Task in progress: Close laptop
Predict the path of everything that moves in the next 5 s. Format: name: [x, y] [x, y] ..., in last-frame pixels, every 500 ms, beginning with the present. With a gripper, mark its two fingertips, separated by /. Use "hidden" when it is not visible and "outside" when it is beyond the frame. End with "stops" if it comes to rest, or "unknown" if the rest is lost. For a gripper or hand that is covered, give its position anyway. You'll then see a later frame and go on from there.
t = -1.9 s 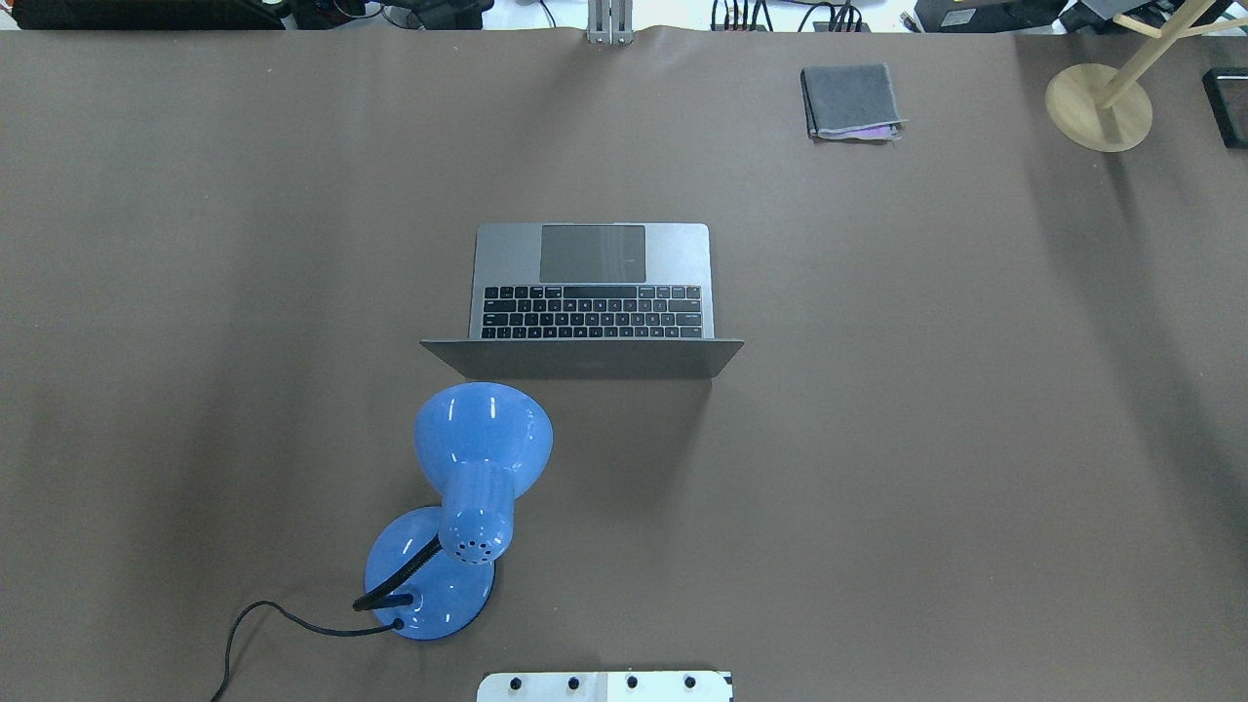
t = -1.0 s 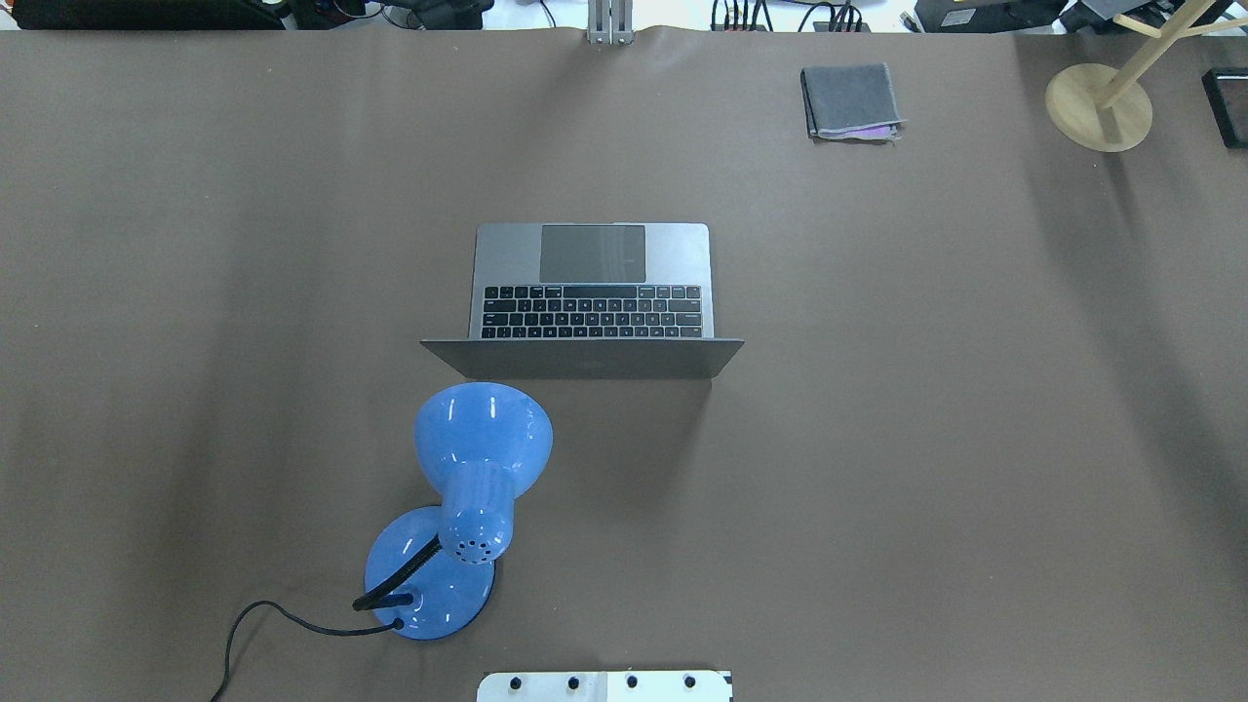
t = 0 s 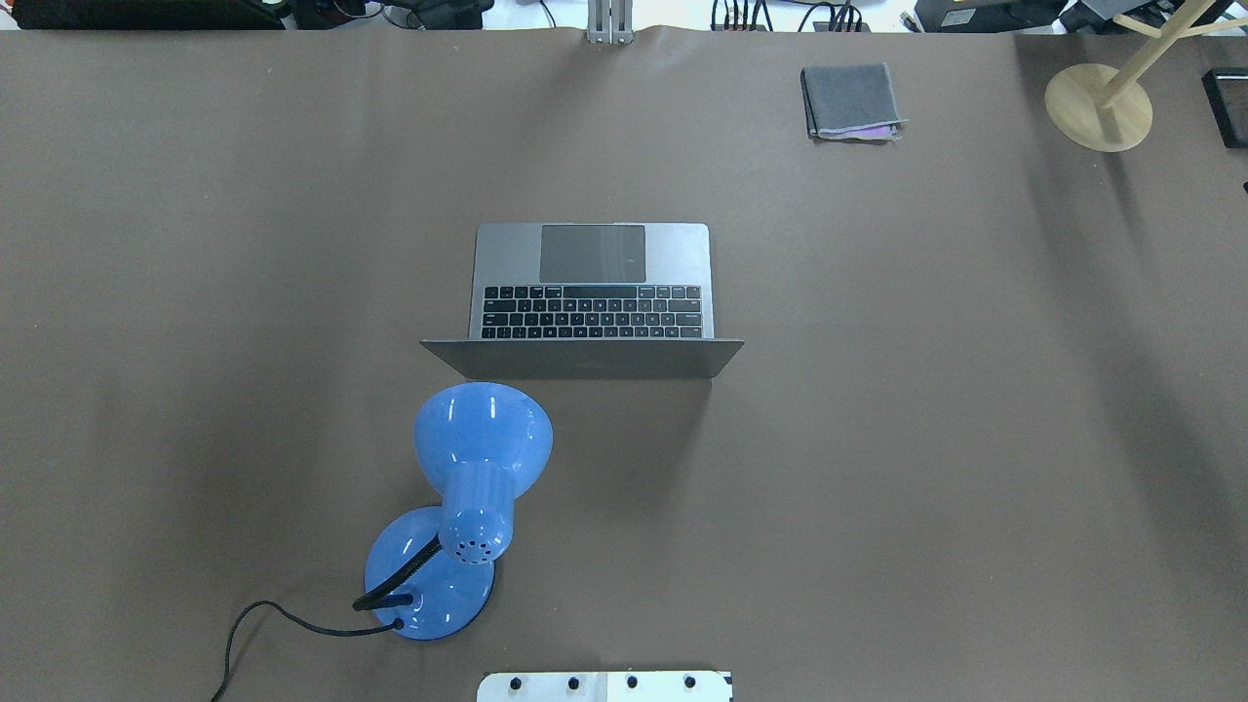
robot's left gripper: outside outside/[5, 169] [113, 266]/[188, 249] [230, 343]/[299, 323] [336, 374]/[350, 369] [387, 405]/[387, 405] [434, 423]/[434, 423] [453, 418]/[453, 418] [478, 408]/[478, 408] [514, 358]/[514, 358] [507, 275]/[507, 275]
robot's right gripper: outside [1150, 165]/[1222, 172] [1055, 233]/[1126, 241] [964, 322]/[1036, 328] [934, 367]/[966, 368] [903, 400]/[903, 400] [836, 413]/[836, 413] [755, 420]/[755, 420] [698, 394]/[698, 394] [700, 337]/[700, 337] [683, 272]/[683, 272]

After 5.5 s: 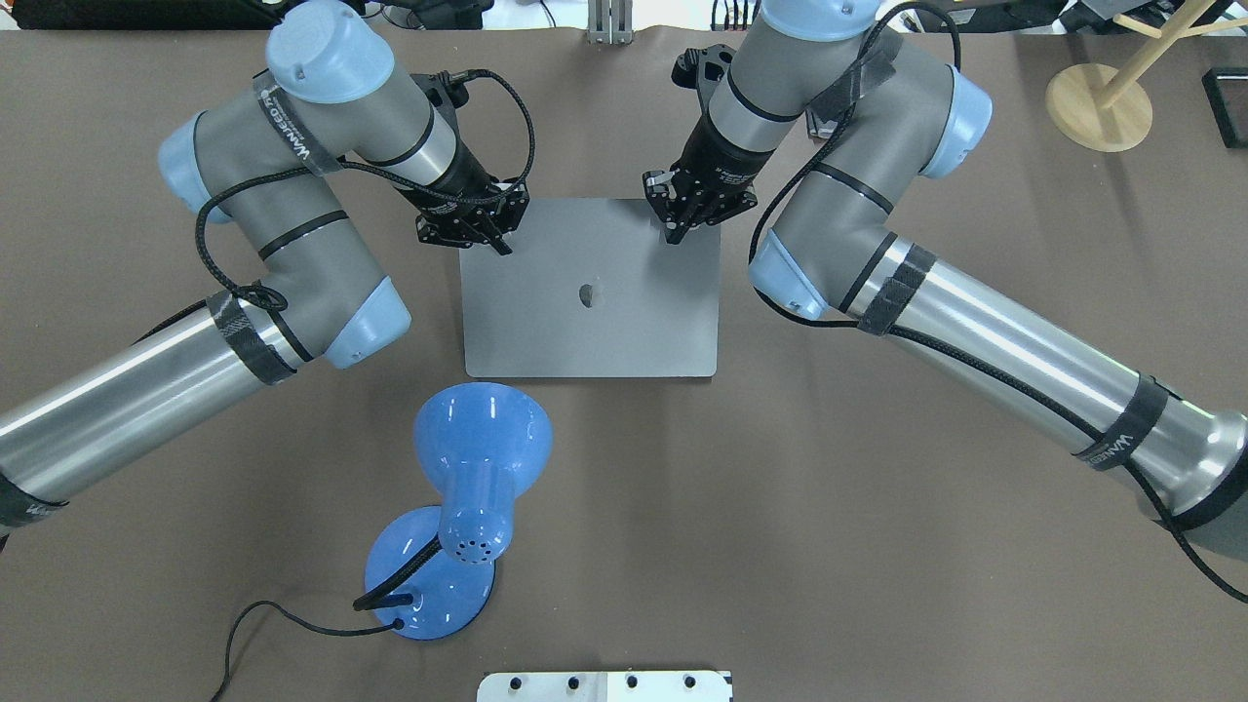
robot's left gripper: [506, 248]/[506, 248] [493, 238]/[493, 238] [482, 233]/[482, 233] [482, 245]/[482, 245] [489, 248]/[489, 248] [500, 205]/[500, 205] [371, 182]/[421, 164] [110, 167]/[187, 157] outside outside outside
robot's right gripper: [671, 237]/[671, 237] [675, 242]/[675, 242] [672, 244]/[672, 244] [666, 220]/[666, 220] [673, 193]/[673, 193] [677, 148]/[686, 150] [809, 110]/[872, 117] [1031, 114]/[1100, 109] [1240, 161]/outside outside outside

